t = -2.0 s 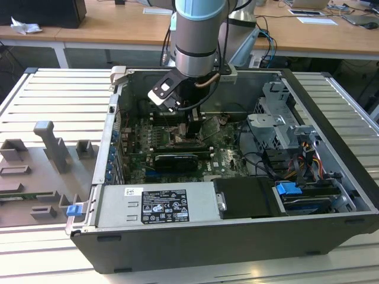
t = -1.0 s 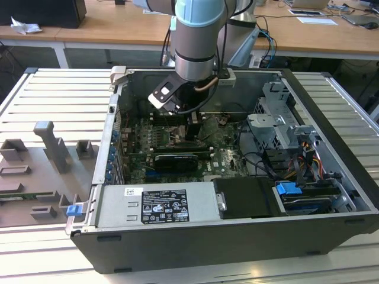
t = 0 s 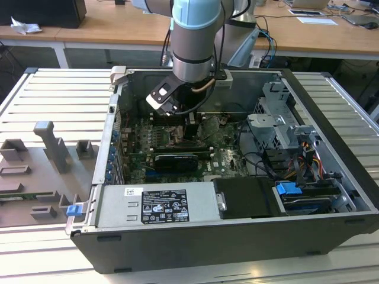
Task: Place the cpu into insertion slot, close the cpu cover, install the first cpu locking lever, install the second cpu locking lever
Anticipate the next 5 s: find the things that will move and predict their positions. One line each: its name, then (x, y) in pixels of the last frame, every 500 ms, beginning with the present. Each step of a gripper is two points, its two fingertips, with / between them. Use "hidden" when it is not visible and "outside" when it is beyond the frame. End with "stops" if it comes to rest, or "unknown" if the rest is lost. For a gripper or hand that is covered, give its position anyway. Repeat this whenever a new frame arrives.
gripper: (187, 141)/(185, 128) (186, 142)/(184, 130) (185, 143)/(184, 131) (186, 143)/(184, 131) (186, 144)/(184, 131) (186, 144)/(184, 131) (186, 144)/(184, 129) (186, 141)/(184, 127) (185, 133)/(185, 133) stops

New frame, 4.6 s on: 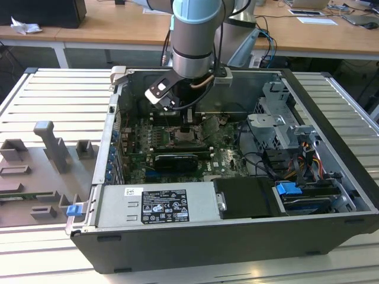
gripper: (185, 132)/(185, 132) (185, 132)/(185, 132) (190, 131)/(190, 131) (191, 126)/(191, 126) (194, 125)/(194, 125) (195, 120)/(195, 120) (199, 120)/(199, 120) (200, 118)/(200, 118) (200, 118)/(200, 118) (202, 118)/(202, 118) (207, 118)/(207, 118)

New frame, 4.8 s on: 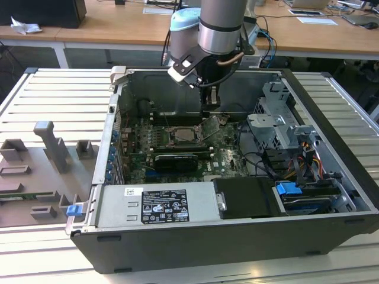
gripper: (205, 118)/(205, 118) (211, 118)/(211, 118) (216, 118)/(216, 118) (218, 119)/(218, 119) (221, 120)/(221, 120) (222, 120)/(222, 120) (224, 120)/(224, 120) (226, 121)/(226, 121) (226, 122)/(226, 122) (225, 123)/(225, 123) (222, 123)/(222, 123)

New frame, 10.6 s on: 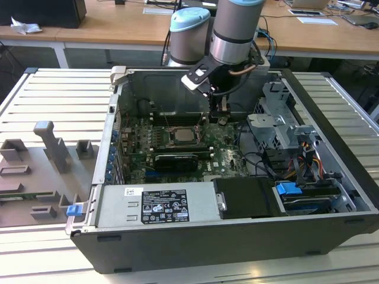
metal CPU socket cover: (201, 124) (200, 124) (199, 124) (198, 124) (197, 124) (197, 124) (192, 128) (188, 132) (185, 135) stops
gripper: (213, 123)/(213, 123) (212, 123)/(212, 123) (211, 123)/(211, 123) (210, 123)/(210, 123) (208, 123)/(208, 123) (206, 124)/(206, 124) (205, 124)/(205, 124) (203, 125)/(203, 125) (199, 127)/(199, 127) (195, 128)/(195, 128) (191, 129)/(191, 128)

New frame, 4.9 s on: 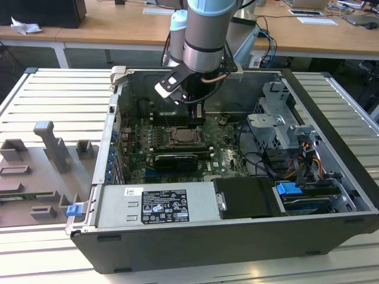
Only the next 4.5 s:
gripper: (192, 129)/(192, 128) (187, 129)/(187, 129) (185, 129)/(185, 129) (183, 129)/(183, 128) (183, 125)/(183, 125) (184, 121)/(184, 121) (187, 118)/(187, 118) stops

